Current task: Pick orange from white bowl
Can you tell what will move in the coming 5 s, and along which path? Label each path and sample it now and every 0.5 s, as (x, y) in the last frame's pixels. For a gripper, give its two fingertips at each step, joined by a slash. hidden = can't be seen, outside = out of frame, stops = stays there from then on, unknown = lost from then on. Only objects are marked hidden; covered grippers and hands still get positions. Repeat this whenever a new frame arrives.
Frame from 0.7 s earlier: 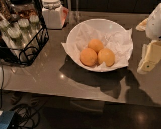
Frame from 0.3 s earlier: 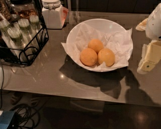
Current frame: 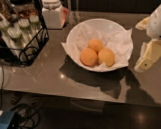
robot gripper: (137, 71)/(136, 27) (127, 62)/(129, 26) (119, 60)/(123, 28) (114, 60)/(118, 30) (106, 60)/(110, 33) (100, 60)/(104, 36) (98, 59)/(101, 36) (100, 57)/(103, 33) (105, 55)/(109, 31) (107, 60)/(111, 38) (105, 63)/(110, 42)

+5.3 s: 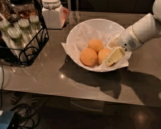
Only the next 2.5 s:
robot gripper: (104, 64)/(109, 45) (103, 66)/(107, 47) (102, 66)/(106, 49) (102, 65)/(106, 47) (102, 64)/(106, 46) (102, 63)/(107, 46)

